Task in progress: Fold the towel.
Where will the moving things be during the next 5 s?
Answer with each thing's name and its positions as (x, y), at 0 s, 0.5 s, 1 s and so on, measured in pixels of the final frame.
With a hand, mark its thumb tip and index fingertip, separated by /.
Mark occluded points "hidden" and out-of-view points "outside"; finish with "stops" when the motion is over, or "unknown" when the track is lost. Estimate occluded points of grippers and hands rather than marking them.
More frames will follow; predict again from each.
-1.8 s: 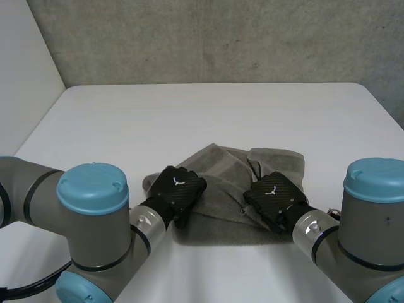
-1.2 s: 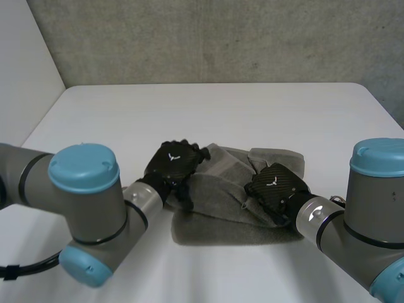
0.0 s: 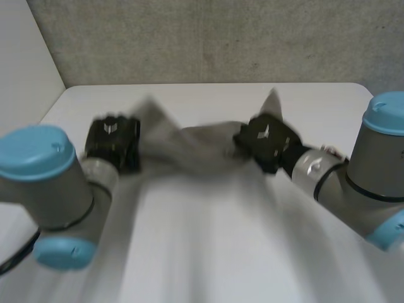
gray towel: (199, 143) (201, 163) (203, 182) (206, 201) (204, 201) (199, 171) (194, 134) (193, 155) (193, 169) (192, 167) (196, 155)
left robot hand: (134, 170)/(137, 152) (143, 184)/(151, 163) (152, 198)/(166, 174) (160, 211)/(180, 186) (156, 208)/(175, 182) (140, 170)/(153, 148) (121, 122)/(126, 107) (93, 143)/(97, 129) (80, 158)/(86, 144) (81, 158)/(87, 143) (64, 131)/(72, 113)
right robot hand: (265, 170)/(238, 148) (259, 192)/(232, 171) (253, 214)/(226, 195) (247, 235)/(220, 218) (248, 235)/(222, 218) (249, 203)/(223, 183) (250, 164)/(225, 139) (253, 174)/(222, 129) (263, 181)/(234, 135) (270, 159)/(251, 132) (308, 109)/(294, 85)

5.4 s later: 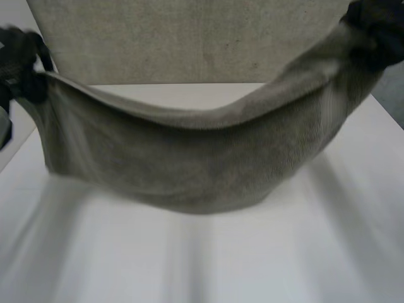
gray towel: (202, 142) (201, 137) (199, 131) (211, 165) (213, 168) (213, 153) (218, 153) (224, 159) (226, 163) (224, 166) (221, 169)
left robot hand: (39, 97)/(50, 73) (62, 113)/(72, 94) (84, 129)/(93, 116) (90, 174)/(101, 158) (89, 178)/(100, 162) (76, 164)/(87, 147) (88, 157)/(99, 138) (105, 151)/(116, 131) (116, 153)/(128, 126) (117, 166)/(130, 123) (117, 179)/(132, 121)
right robot hand: (358, 59)/(345, 30) (336, 97)/(322, 73) (315, 135)/(300, 116) (316, 209)/(294, 176) (321, 220)/(301, 196) (349, 174)/(333, 156) (350, 154)/(336, 136) (343, 144)/(330, 123) (339, 149)/(326, 126) (341, 174)/(328, 150) (342, 200)/(330, 175)

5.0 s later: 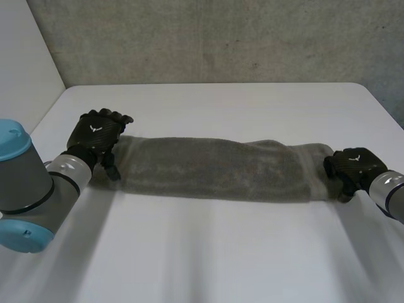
gray towel: (221, 169) (242, 172) (255, 178) (232, 177) (232, 177) (233, 178) (228, 178) (217, 178) (218, 182) stops
left robot hand: (117, 179)/(132, 121) (110, 173)/(125, 113) (107, 164)/(121, 102) (131, 159)/(151, 95) (191, 178)/(214, 118) (190, 191)/(207, 134) (167, 189)/(177, 131) (148, 167)/(155, 107) (170, 169)/(176, 107) (193, 182)/(202, 122) (184, 169)/(192, 104)
right robot hand: (342, 200)/(330, 175) (363, 162)/(351, 144) (305, 153)/(288, 128) (249, 180)/(219, 144) (290, 212)/(266, 172) (300, 211)/(281, 180) (265, 196)/(248, 173) (217, 183)/(194, 149) (242, 185)/(215, 133) (254, 174)/(238, 121) (262, 149)/(247, 92)

